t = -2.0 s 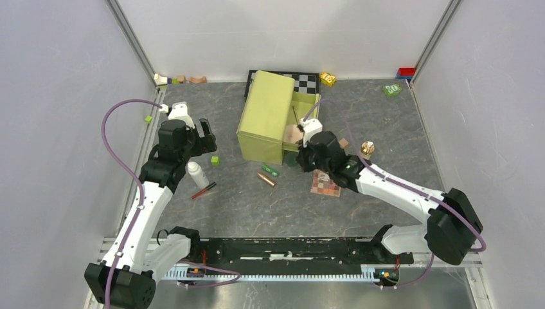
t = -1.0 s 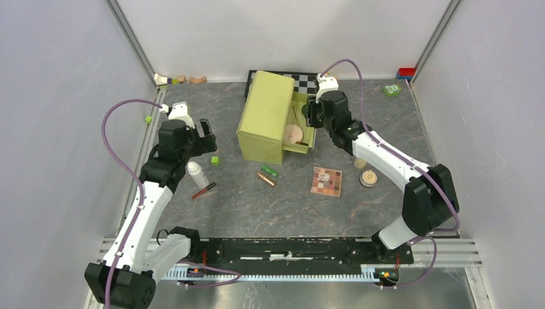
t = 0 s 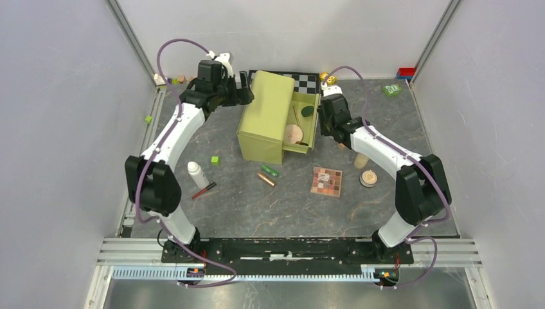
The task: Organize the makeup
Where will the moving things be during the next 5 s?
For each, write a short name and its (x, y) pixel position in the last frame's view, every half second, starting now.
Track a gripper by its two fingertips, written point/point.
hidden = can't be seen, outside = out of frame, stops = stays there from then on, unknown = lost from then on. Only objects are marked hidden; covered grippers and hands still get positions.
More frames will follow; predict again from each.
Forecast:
robot's left gripper: (232, 98)/(253, 97) (247, 108)/(264, 107) (247, 108)/(263, 108) (249, 110)/(264, 110) (250, 114)/(265, 114) (248, 112)/(263, 113) (247, 104)/(261, 103) stops
robot's right gripper: (324, 126)/(330, 125) (324, 124)/(329, 124) (307, 121)/(311, 122) (286, 125)/(291, 126) (291, 126)/(297, 127) (289, 128)/(295, 130) (283, 127)/(287, 129) (284, 128)/(284, 128) (289, 129)/(289, 129) (297, 130)/(297, 130) (305, 133)/(308, 135)

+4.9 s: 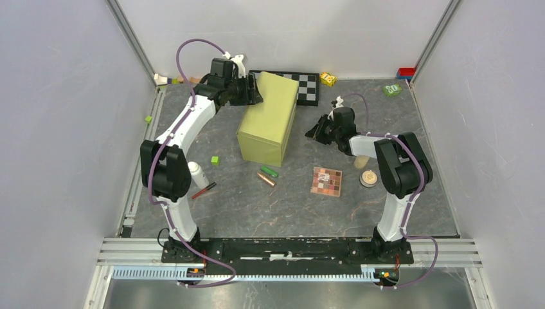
robot's right gripper: (307, 134)/(308, 135) (289, 122)/(296, 125) (285, 127)/(290, 132) (286, 129)/(286, 129) (289, 129)/(289, 129) (299, 133)/(299, 133) (289, 126)/(292, 129) (285, 125)/(288, 128) (287, 127)/(287, 127) (293, 128)/(293, 128) (295, 127)/(296, 128)

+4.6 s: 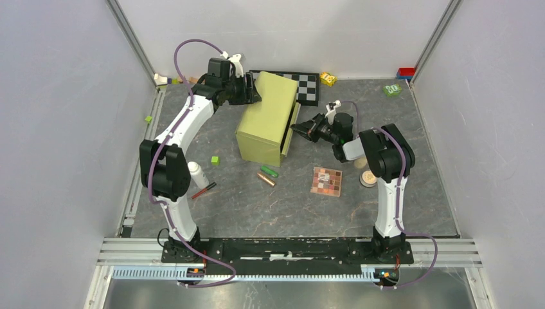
green drawer with black lining: (279, 128) (280, 128) (282, 129) (284, 130) (289, 131) (295, 133) stops
robot's right gripper: (294, 128)/(294, 128) (296, 125)/(298, 128) (296, 117)/(304, 122) (289, 120)/(302, 122) (305, 119)/(318, 119) (315, 119)/(331, 118) (316, 111)/(334, 110) (308, 124)/(326, 122) (311, 135)/(328, 133) (310, 133)/(326, 132) (298, 114)/(314, 112)

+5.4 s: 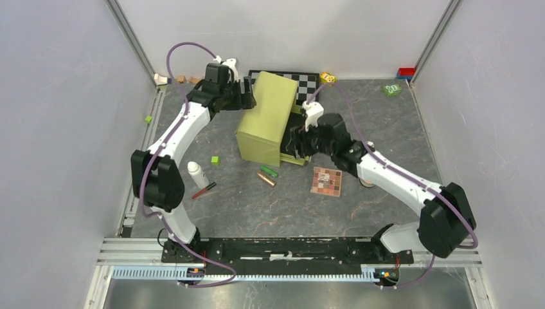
beige bottle with gold cap: (364, 155) (364, 155) (364, 155) (364, 155) (364, 155) (364, 155) (364, 155) (364, 155) (364, 155) (364, 155) (357, 145)
robot's left gripper: (235, 104)/(254, 103) (220, 106)/(241, 104) (218, 102)/(239, 100) (199, 105)/(224, 101) (199, 112)/(224, 108) stops
robot's right gripper: (289, 146)/(303, 139) (277, 177)/(287, 169) (268, 185)/(279, 175) (296, 156)/(314, 149) (351, 141)/(377, 145) (360, 144)/(385, 150) (359, 145)/(376, 149) (360, 144)/(374, 147) (360, 146)/(374, 148) (361, 146)/(373, 148) (355, 135)/(367, 136)

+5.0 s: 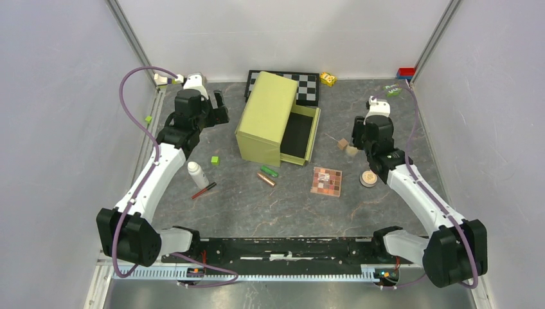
beige bottle with gold cap: (356, 143) (325, 134) (299, 132) (299, 135) (300, 134) (299, 131) (301, 130) (304, 130) (305, 133) (304, 137) (302, 139)
robot's right gripper: (354, 133)/(366, 134) (314, 121)/(323, 118) (297, 121)/(306, 119) (296, 125)/(305, 122) (295, 123)/(305, 121) (296, 116)/(306, 115) (297, 113)/(307, 113) (301, 115)/(311, 115) (302, 117)/(312, 118) (300, 123)/(310, 124) (298, 126)/(307, 126)

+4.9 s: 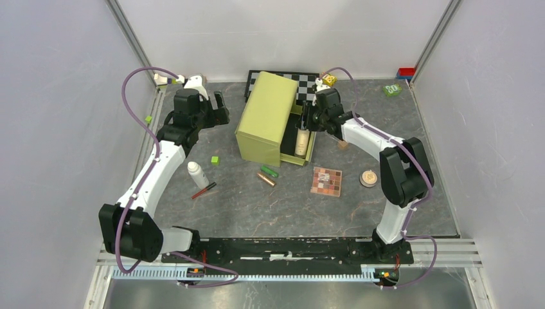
white bottle: (198, 175) (198, 175) (198, 175) (198, 175) (198, 175) (198, 175) (198, 175) (198, 175) (198, 175) (198, 174) (210, 158)
robot's left gripper: (203, 115)/(227, 111) (204, 115)/(227, 112) (204, 116)/(227, 112) (204, 117)/(227, 113) (203, 116)/(227, 113) (172, 146)/(196, 134) (177, 170)/(199, 159) (189, 178)/(203, 170) (188, 175)/(202, 167) (187, 174)/(201, 166) (195, 166)/(205, 160)
robot's right gripper: (298, 126)/(307, 126) (299, 126)/(308, 126) (302, 129)/(315, 129) (306, 135)/(322, 134) (295, 133)/(310, 129) (289, 136)/(305, 132) (291, 139)/(307, 134) (291, 139)/(307, 134) stops

